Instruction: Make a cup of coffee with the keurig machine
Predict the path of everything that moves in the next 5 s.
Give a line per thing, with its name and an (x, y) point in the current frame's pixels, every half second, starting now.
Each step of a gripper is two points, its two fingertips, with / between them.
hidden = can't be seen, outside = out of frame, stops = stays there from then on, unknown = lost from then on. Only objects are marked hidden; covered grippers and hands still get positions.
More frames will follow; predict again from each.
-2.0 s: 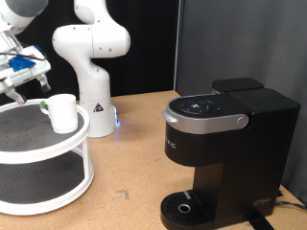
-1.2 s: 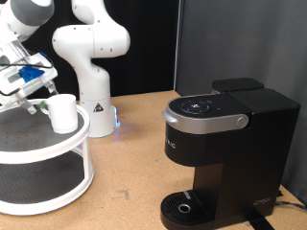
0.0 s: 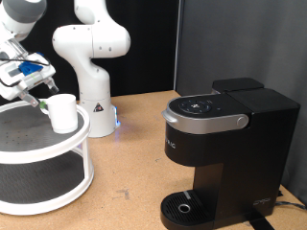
white mug: (62, 114) (62, 114) (62, 114) (62, 102) (62, 90) (70, 86) (88, 91) (112, 99) (123, 107) (128, 126) (133, 145)
robot gripper: (37, 104)/(56, 92) (37, 104)/(56, 92) (41, 106)/(49, 98) (42, 95)/(48, 89) (42, 84)/(47, 79) (50, 80)/(54, 77) (68, 85)/(72, 82) (91, 91)/(94, 88) (101, 99)/(105, 95) (109, 117)/(112, 113) (113, 135)/(117, 132)

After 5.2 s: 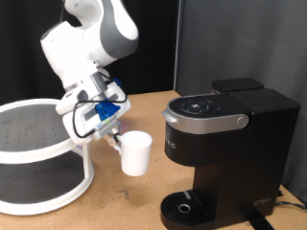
white mug: (134, 152) (135, 165) (145, 170) (157, 172) (168, 173) (173, 179) (178, 185) (179, 191) (180, 195) stops
robot gripper: (115, 143)/(119, 139) (116, 155)/(120, 151) (126, 160)/(130, 156) (137, 161)/(141, 158) (149, 163)/(153, 160) (154, 169)/(158, 165) (158, 175)/(162, 171) (158, 180)/(164, 173) (154, 185)/(165, 170) (140, 181)/(155, 160) (132, 174)/(149, 153)

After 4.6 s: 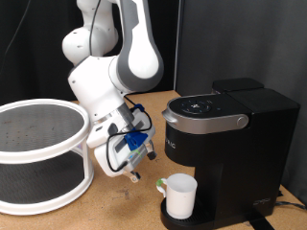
robot gripper: (137, 180)/(153, 157) (131, 173)/(148, 152) (129, 151)/(147, 129) (136, 129)/(153, 110) (143, 100)/(157, 82) (142, 69)/(157, 52) (149, 52)/(163, 38) (167, 41)/(175, 34) (178, 40)/(175, 35) (190, 36)/(177, 35) (201, 38)/(185, 35)

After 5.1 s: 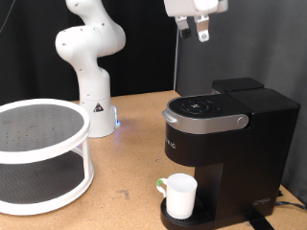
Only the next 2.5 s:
robot gripper: (203, 39)/(187, 36) (205, 60)/(188, 53) (202, 78)/(187, 70) (198, 89)/(189, 83) (195, 98)/(192, 96) (196, 104)/(193, 102)

